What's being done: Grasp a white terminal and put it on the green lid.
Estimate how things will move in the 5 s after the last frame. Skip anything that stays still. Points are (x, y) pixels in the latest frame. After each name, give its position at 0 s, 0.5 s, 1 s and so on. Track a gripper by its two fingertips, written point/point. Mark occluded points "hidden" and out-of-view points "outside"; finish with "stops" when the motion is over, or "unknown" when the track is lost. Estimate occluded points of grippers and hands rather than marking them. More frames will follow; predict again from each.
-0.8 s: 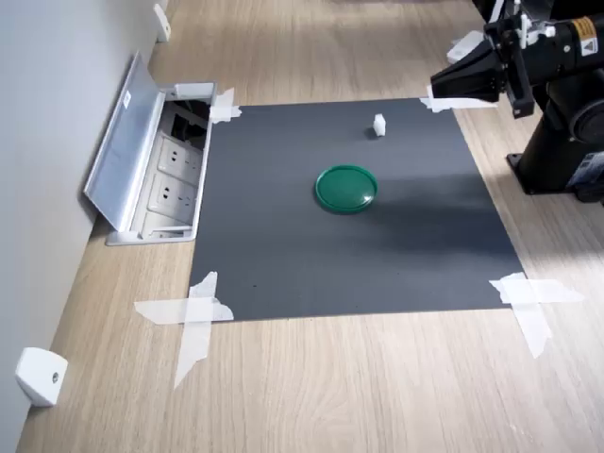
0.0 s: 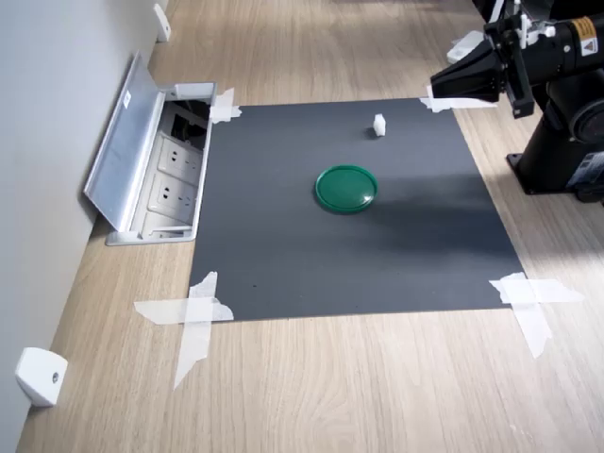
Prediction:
black robot gripper: (431, 81)/(433, 92) (436, 65)/(438, 75) (439, 50)/(445, 61) (441, 42)/(450, 54) (430, 59)/(446, 78) (411, 53)/(441, 81) (399, 45)/(436, 66) (386, 69)/(424, 82) (373, 93)/(411, 97) (362, 116)/(400, 113) (361, 128)/(395, 125)

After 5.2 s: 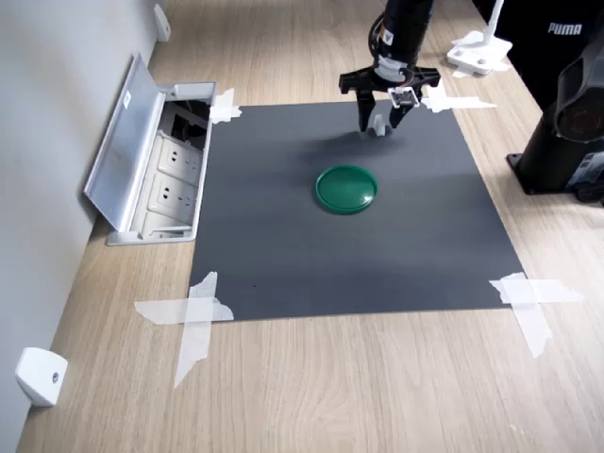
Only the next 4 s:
white terminal block: (379, 125) (379, 125) (365, 106) (361, 160) (349, 176) stops
black robot gripper: (362, 130)/(394, 127) (374, 129)/(385, 127) (359, 109)/(371, 112) (353, 163)/(365, 166) (342, 176)/(355, 180) (303, 111)/(330, 138) (283, 50)/(312, 89) outside (428, 3)/(429, 12)

